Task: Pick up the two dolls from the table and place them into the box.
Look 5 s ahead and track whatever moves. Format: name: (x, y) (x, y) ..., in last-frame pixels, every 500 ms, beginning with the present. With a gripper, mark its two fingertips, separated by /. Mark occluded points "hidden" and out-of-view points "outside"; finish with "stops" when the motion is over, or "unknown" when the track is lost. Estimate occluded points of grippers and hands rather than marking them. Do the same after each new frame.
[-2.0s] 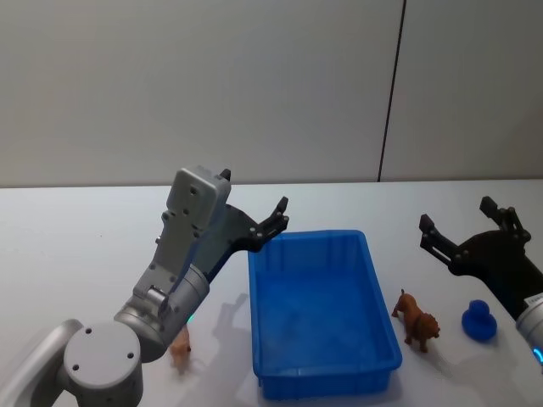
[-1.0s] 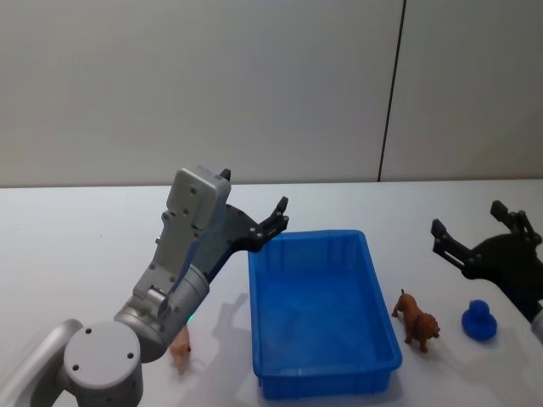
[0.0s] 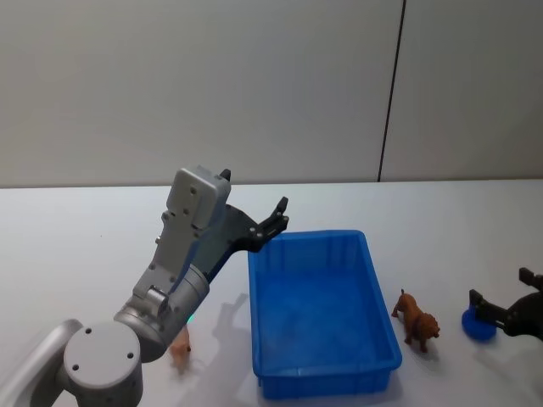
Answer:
blue rubber duck: (479, 321) (479, 321) (479, 321) (479, 315) (477, 301) (456, 274) (399, 267) (327, 281) (303, 351) (323, 348) (323, 347)
robot's right gripper: (472, 293)/(519, 272) (466, 314)/(509, 292) (460, 326)/(502, 305) (464, 327)/(492, 312) (466, 319)/(485, 309) (452, 280)/(467, 271) (393, 266)/(403, 257) (318, 290)/(330, 275) (292, 308)/(321, 273) (322, 300)/(358, 261) (373, 304)/(413, 270)

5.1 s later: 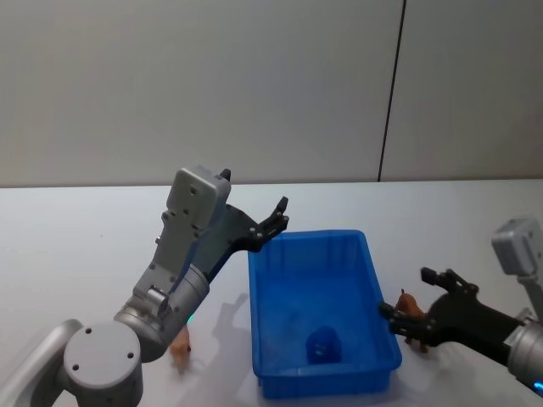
blue rubber duck: (323, 347) (323, 347) (323, 347) (323, 347) (323, 347) (323, 347) (317, 347) (307, 348) (296, 350) stops
brown toy lion: (416, 321) (416, 321) (416, 321) (416, 321) (418, 304) (414, 273) (387, 280) (354, 326) (331, 342) stops
robot's left gripper: (228, 168)/(282, 196) (228, 168)/(282, 196) (228, 168)/(282, 196) (228, 168)/(282, 196) (228, 168)/(282, 196) (228, 168)/(282, 196) (228, 168)/(282, 196) (228, 168)/(282, 196) (228, 168)/(282, 196) (228, 168)/(282, 196) (220, 176)/(275, 203)
robot's right gripper: (383, 308)/(423, 274) (411, 325)/(451, 294) (415, 342)/(453, 311) (409, 337)/(438, 314) (413, 324)/(429, 312) (413, 289)/(430, 275) (379, 261)/(396, 244) (345, 273)/(370, 247) (351, 275)/(389, 237) (399, 287)/(439, 252) (427, 302)/(466, 268)

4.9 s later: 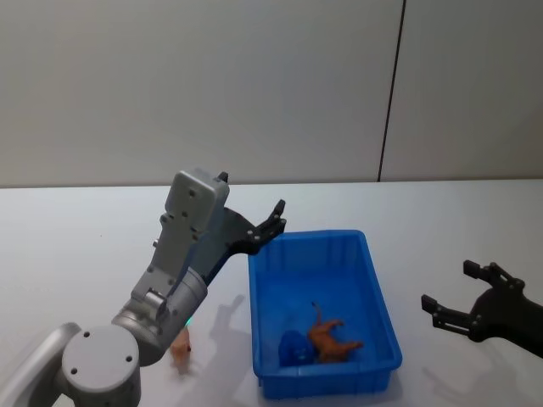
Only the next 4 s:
pink toy pig: (177, 331) (177, 331) (177, 331) (177, 331) (177, 331) (178, 325) (181, 311) (212, 269) (243, 230)
robot's left gripper: (225, 171)/(280, 199) (191, 210)/(248, 232) (158, 268)/(215, 286) (146, 302)/(201, 319) (151, 317)/(203, 333) (165, 325)/(200, 337) (175, 319)/(193, 326) (191, 264)/(209, 272) (253, 227)/(271, 237)
robot's right gripper: (424, 300)/(464, 266) (434, 306)/(474, 272) (437, 307)/(476, 274) stops

